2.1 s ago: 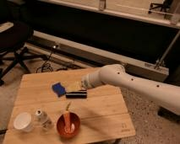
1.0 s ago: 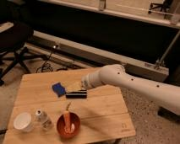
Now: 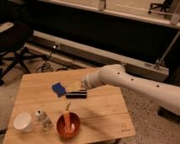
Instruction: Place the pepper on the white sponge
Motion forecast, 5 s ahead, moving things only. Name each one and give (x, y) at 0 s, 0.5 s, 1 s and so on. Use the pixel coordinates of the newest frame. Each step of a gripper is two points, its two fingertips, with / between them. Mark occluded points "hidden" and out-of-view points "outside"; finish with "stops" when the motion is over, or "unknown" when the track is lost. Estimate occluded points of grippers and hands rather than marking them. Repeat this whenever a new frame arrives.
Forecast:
orange pepper: (67, 120) (67, 120) (67, 120) (67, 120) (67, 120) (67, 120) (67, 120) (67, 120) (66, 120) (66, 119) (61, 107)
robot's right gripper: (81, 82)/(66, 91) (80, 84)/(65, 93) (77, 95)/(62, 107) (75, 106)/(62, 119) (68, 107)/(57, 122) (69, 110)/(59, 126) (71, 109)/(61, 124) (69, 111)/(60, 123) (66, 111)/(62, 117) (65, 112)/(62, 115) (63, 97)/(62, 98)

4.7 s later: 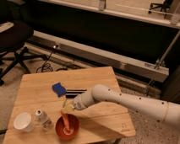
orange pepper: (66, 119) (57, 99) (52, 84) (55, 86) (58, 88) (60, 89) (58, 90) (58, 91) (58, 91) (58, 89) (59, 87)
robot's right gripper: (64, 109)/(63, 110) (61, 87)/(60, 88) (45, 78)/(44, 78) (47, 77)/(46, 78) (57, 78)/(56, 79) (57, 81)/(56, 82) (56, 83)/(55, 83) (55, 83)/(54, 84) (55, 83)/(54, 83) (55, 82)/(54, 82) (57, 80)/(53, 82)

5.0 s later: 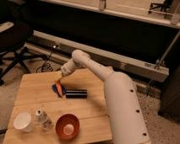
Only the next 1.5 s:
robot's right gripper: (57, 80)/(53, 82) (62, 80)/(52, 83) (60, 86)/(48, 88) (57, 83)/(44, 86)

